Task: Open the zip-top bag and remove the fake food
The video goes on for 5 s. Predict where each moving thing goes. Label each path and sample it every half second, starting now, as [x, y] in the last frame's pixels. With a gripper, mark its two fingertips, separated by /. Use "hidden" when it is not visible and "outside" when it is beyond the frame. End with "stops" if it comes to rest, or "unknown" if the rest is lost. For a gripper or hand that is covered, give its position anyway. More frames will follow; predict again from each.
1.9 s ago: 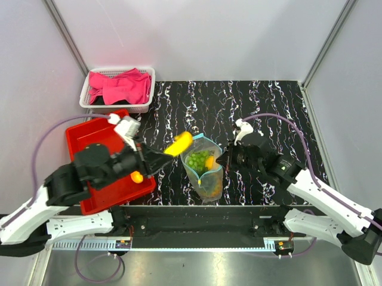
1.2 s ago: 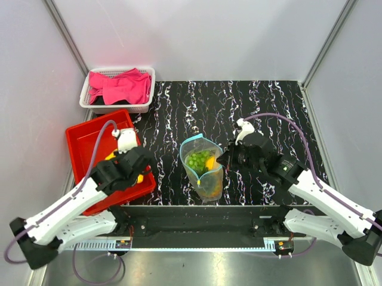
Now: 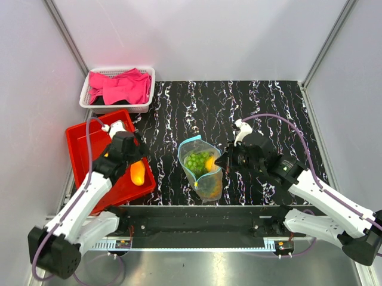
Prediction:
clear zip-top bag with blue zipper: [202, 168] [204, 169] [205, 170] [205, 170] [205, 170] [204, 170] [199, 167] [205, 167] [211, 169] stops
toy pineapple: [209, 187] [210, 187] [210, 188] [210, 188] [211, 189] [207, 186] [199, 177] [201, 171] [208, 160] [212, 146] [177, 133]
yellow toy lemon: [211, 163] [212, 164] [214, 165] [214, 168] [215, 170] [215, 170] hidden [226, 175] [226, 177] stops
green toy gourd: hidden hidden hidden hidden hidden hidden hidden hidden [207, 173] [206, 179] [205, 183]
green toy grapes: [197, 163] hidden hidden hidden hidden hidden [206, 159] [208, 158] [209, 162] [209, 166] [209, 166]
robot's left gripper: [131, 155]/[147, 148] [186, 152]/[195, 155] [205, 167]/[211, 170] [201, 166]/[212, 171] [204, 170]/[212, 174] [207, 169]/[207, 169] [203, 152]/[203, 152] [208, 150]/[208, 150] [212, 142]/[212, 142] [216, 129]/[216, 129] [179, 101]/[179, 101]

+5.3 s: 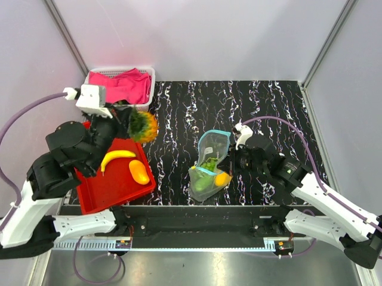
clear zip-top bag with blue zipper: [211, 167] [211, 167] [211, 167] [211, 167] [211, 167] [207, 167] [202, 169] [203, 174] [206, 176] [209, 178] [210, 179]
toy pineapple: [140, 126] [125, 142] [119, 142] [117, 141] [116, 145] [111, 147] [98, 147] [91, 147] stops
green toy grapes: [208, 166] [208, 166] [208, 166] [208, 166] [208, 166] [206, 167] [201, 170] [201, 172] [201, 177] [204, 180] [205, 182]
robot's left gripper: [133, 106]/[133, 106] [112, 131]/[112, 131] [106, 121]/[106, 121] [96, 131]/[97, 129] [90, 140]/[100, 121] [156, 131]/[169, 127] [197, 149]/[204, 151] [202, 157]/[208, 159] [208, 167]/[215, 169] [213, 174]/[223, 177] [213, 177]/[227, 180]
robot's right gripper: [218, 166]/[218, 166] [218, 166]/[218, 166] [219, 166]/[219, 166] [219, 166]/[219, 166] [219, 166]/[219, 166] [214, 160]/[214, 160] [204, 158]/[204, 158] [210, 163]/[210, 163] [214, 167]/[214, 167] [219, 173]/[219, 173] [223, 176]/[223, 176]

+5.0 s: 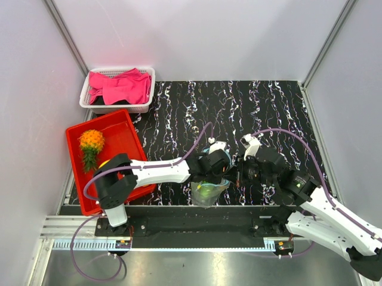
yellow toy lemon: hidden hidden hidden hidden [214, 158] [189, 143] [138, 129] hidden [126, 147] stops
green toy gourd: [206, 189] [207, 188] [207, 187] [211, 184] [212, 183] stops
green toy grapes: [205, 182] [206, 182] [206, 181] [207, 179] [207, 176] [208, 172] stops
robot's left gripper: [213, 177]/[227, 180] [210, 174]/[225, 177] [211, 173]/[223, 176] [210, 168]/[222, 172] [206, 165]/[218, 170] [196, 153]/[206, 161] [124, 141]/[137, 137] [117, 150]/[128, 144] [119, 151]/[129, 145] [117, 142]/[133, 133] [186, 145]/[196, 147]

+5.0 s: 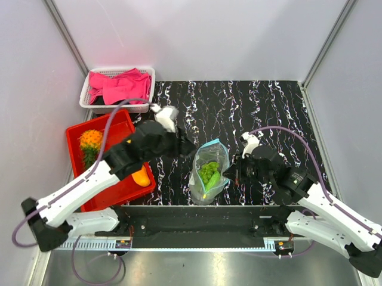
clear zip-top bag with blue zipper: [209, 172] [209, 176] [209, 175] [211, 178] [212, 180] [213, 180] stops
green toy gourd: [213, 181] [213, 182] [213, 183] hidden hidden [218, 184] [221, 179] [221, 179] hidden hidden [220, 170]
green toy grapes: [208, 171] [207, 177] [207, 180] hidden hidden hidden [213, 182] [213, 182] hidden hidden [215, 183]
robot's left gripper: [186, 145]/[196, 147] [218, 164]/[221, 166] [216, 173]/[219, 175] [210, 181]/[216, 183] [209, 185]/[222, 189] [219, 186]/[224, 187] [218, 179]/[218, 179] [216, 177]/[220, 178] [217, 183]/[229, 187] [221, 184]/[229, 185] [216, 178]/[224, 181]

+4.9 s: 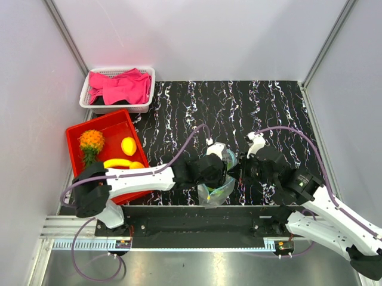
green toy gourd: [221, 172] [215, 161] [200, 151] [143, 135] [107, 127] [110, 132] [113, 134] hidden [110, 134] stops
robot's left gripper: [217, 179]/[226, 182] [206, 167]/[215, 171] [200, 153]/[208, 158] [129, 140]/[140, 139] [108, 136]/[118, 132] [101, 131]/[109, 128] [103, 137]/[120, 133] [120, 125]/[139, 120] [200, 159]/[208, 163] [217, 169]/[221, 171] [208, 174]/[219, 179]

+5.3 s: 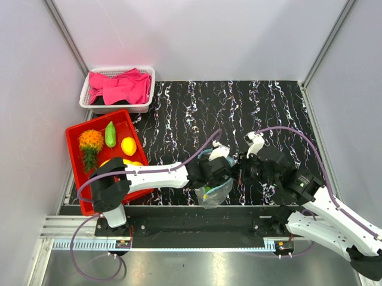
clear zip-top bag with blue zipper: [214, 179] [213, 179] [212, 180] [209, 181] [209, 180] [209, 180] [209, 180] [209, 180] [218, 169] [234, 152] [241, 148]
green toy grapes: [212, 182] [212, 181] [212, 180] [214, 175] [209, 162] [171, 137] [123, 147] [120, 178] [113, 192] [110, 196] [110, 196]
robot's left gripper: [206, 175]/[220, 182] [210, 179]/[213, 181] [213, 174]/[213, 174] [212, 170]/[212, 170] [210, 159]/[210, 159] [162, 127]/[162, 127] [114, 151]/[114, 151] [116, 165]/[116, 165] [106, 169]/[126, 157] [146, 158]/[164, 153] [167, 156]/[181, 156]
robot's right gripper: [226, 172]/[226, 172] [230, 175]/[230, 175] [228, 173]/[228, 173] [228, 173]/[228, 173] [227, 173]/[227, 173] [227, 173]/[227, 173] [227, 173]/[227, 173] [226, 173]/[226, 173] [229, 170]/[229, 170] [245, 143]/[245, 143] [213, 140]/[235, 134]

